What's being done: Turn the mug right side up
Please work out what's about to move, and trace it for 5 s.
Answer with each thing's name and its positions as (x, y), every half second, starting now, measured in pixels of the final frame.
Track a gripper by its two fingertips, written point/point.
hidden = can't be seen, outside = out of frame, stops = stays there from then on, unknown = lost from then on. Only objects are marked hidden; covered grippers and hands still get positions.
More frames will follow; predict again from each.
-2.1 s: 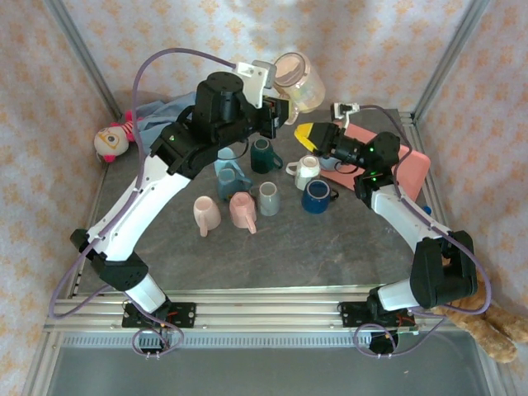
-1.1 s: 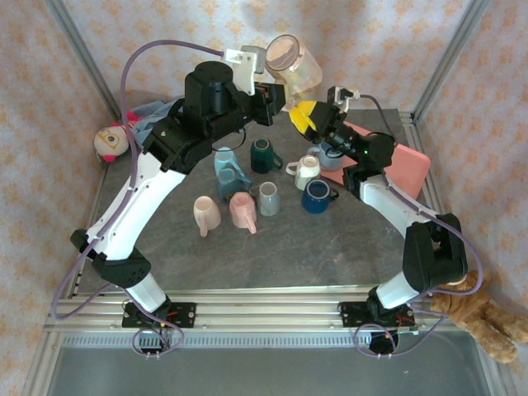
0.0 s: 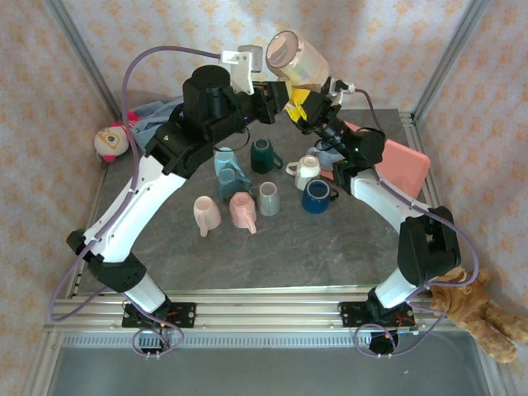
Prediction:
pearly pink mug: (297, 63) (286, 65) (286, 70) (287, 95) (307, 122) (330, 125) (343, 118) (353, 114) (361, 112) (367, 117) (367, 122)
robot's left gripper: (281, 83)/(286, 83) (271, 87)/(275, 87) (257, 93)/(270, 93) (239, 105)/(259, 106) (230, 128)/(251, 133) (228, 145)/(250, 153) (239, 146)/(261, 157) (243, 144)/(266, 156) (250, 146)/(272, 158) (256, 142)/(277, 152) (254, 143)/(276, 152)
robot's right gripper: (292, 92)/(286, 95) (284, 95)/(282, 96) (283, 97)/(282, 99) (286, 117)/(287, 119) (313, 143)/(317, 143) (343, 147)/(348, 147) (352, 134)/(357, 134) (368, 131)/(373, 130) (368, 124)/(373, 124) (368, 130)/(373, 128) (375, 141)/(379, 139)

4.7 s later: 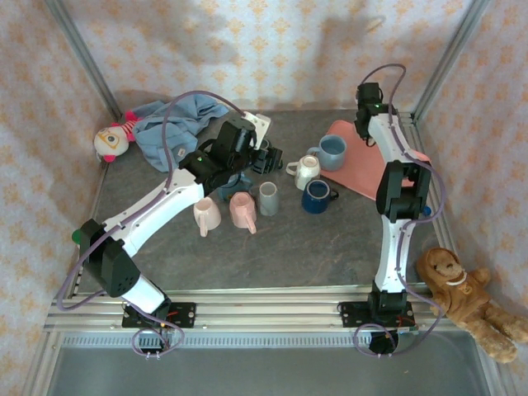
pearly pink mug: (369, 120) (366, 123) (362, 124) (356, 126) (350, 128) stops
robot's left gripper: (254, 142)/(276, 151) (254, 142)/(276, 152) (255, 145)/(276, 153) (258, 147)/(279, 156) (259, 148)/(280, 156) (259, 147)/(280, 155) (247, 156)/(268, 165) (239, 165)/(261, 175) (241, 167)/(262, 177) (240, 171)/(261, 181) (240, 171)/(261, 181)
robot's right gripper: (374, 130)/(379, 129) (372, 139)/(376, 137) (368, 138)/(371, 136) (361, 138)/(365, 136) (356, 138)/(363, 134) (360, 124)/(373, 119) (352, 155)/(366, 148) (342, 190)/(354, 175) (341, 204)/(350, 188) (339, 210)/(343, 195) (338, 197)/(340, 183)

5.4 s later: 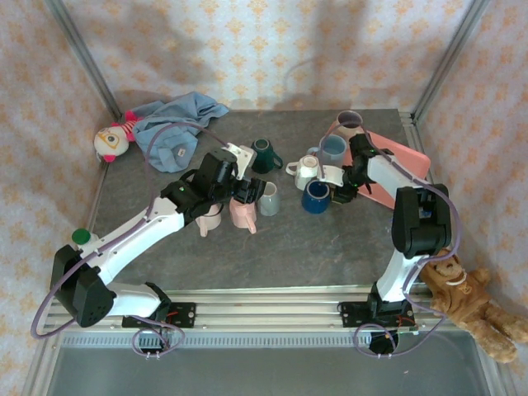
dark blue mug: (318, 196) (318, 196) (319, 193) (321, 190) (326, 172) (333, 152) (339, 131) (335, 120) (319, 114) (294, 111) (282, 108)
robot's left gripper: (241, 172)/(261, 182) (241, 173)/(262, 183) (241, 174)/(261, 183) (237, 172)/(258, 180) (238, 168)/(260, 173) (231, 165)/(252, 165) (238, 168)/(253, 161) (249, 160)/(261, 147) (252, 146)/(259, 131) (245, 139)/(250, 121) (248, 137)/(256, 119)
robot's right gripper: (334, 197)/(335, 185) (333, 198)/(333, 190) (332, 202)/(332, 200) (335, 203)/(336, 201) (336, 187)/(339, 186) (337, 179)/(339, 178) (335, 155)/(337, 155) (329, 137)/(330, 138) (311, 135)/(312, 137) (288, 128)/(289, 130) (275, 128)/(277, 130)

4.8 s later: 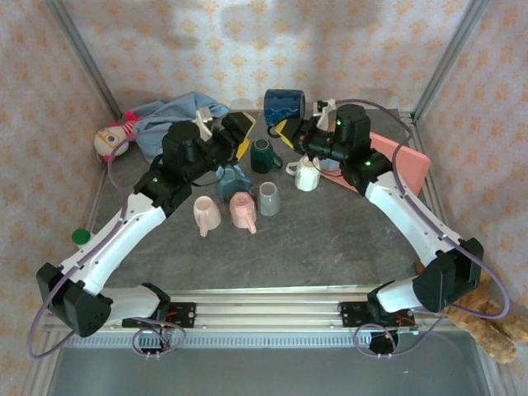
dark blue mug: (284, 110) (280, 105) (277, 99) (271, 98) (265, 106) (263, 104) (264, 100) (266, 95) (268, 90) (266, 106) (265, 121)
robot's left gripper: (246, 138)/(252, 120) (252, 137)/(260, 120) (259, 138)/(265, 124) (255, 132)/(257, 119) (250, 130)/(251, 122) (249, 126)/(249, 125) (248, 122)/(248, 122) (246, 115)/(247, 115) (249, 103)/(249, 103) (255, 110)/(255, 110) (271, 128)/(271, 128)
robot's right gripper: (278, 129)/(279, 130) (272, 125)/(273, 127) (269, 120)/(270, 122) (263, 120)/(263, 123) (256, 126)/(257, 129) (254, 124)/(254, 126) (254, 122)/(255, 124) (263, 119)/(264, 125) (282, 126)/(284, 132) (307, 136)/(314, 142) (339, 142)/(346, 150)

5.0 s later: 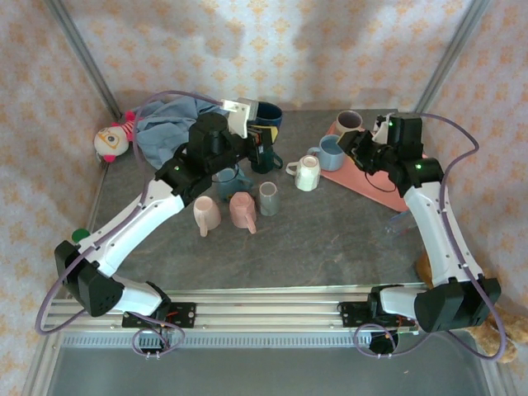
dark blue mug: (265, 121) (283, 123) (318, 135) (351, 142) (360, 150) (364, 157) (367, 163) (365, 161) stops
robot's left gripper: (271, 128)/(271, 128) (285, 131)/(285, 131) (325, 151)/(325, 151) (356, 153)/(356, 153) (363, 161)/(363, 161) (375, 164)/(375, 164) (373, 171)/(373, 171) (369, 167)/(374, 169) (361, 174)/(370, 179) (351, 157)/(363, 166) (284, 157)/(299, 162)
robot's right gripper: (339, 142)/(346, 150) (348, 146)/(355, 153) (379, 145)/(384, 154) (392, 148)/(397, 157) (397, 152)/(401, 161) (405, 155)/(409, 165) (402, 160)/(406, 170) (402, 160)/(406, 170) (401, 163)/(407, 173) (386, 177)/(392, 185) (382, 186)/(383, 188)

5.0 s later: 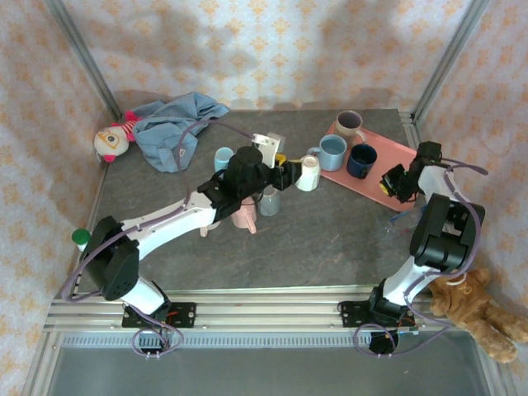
dark blue mug: (361, 161) (360, 160) (359, 159) (359, 155) (359, 149) stops
robot's left gripper: (285, 156)/(300, 162) (250, 167)/(270, 173) (243, 172)/(264, 178) (245, 175)/(267, 181) (246, 175)/(269, 181) (245, 175)/(268, 181) (234, 173)/(258, 179) (241, 210)/(262, 210) (249, 225)/(269, 221) (247, 226)/(260, 223) (246, 225)/(256, 222)
robot's right gripper: (382, 186)/(383, 188) (371, 187)/(372, 187) (359, 183)/(359, 183) (355, 171)/(355, 171) (357, 163)/(357, 163) (363, 166)/(363, 167) (373, 169)/(378, 175) (366, 183)/(374, 189) (354, 190)/(361, 195) (350, 193)/(357, 199) (347, 192)/(354, 198)

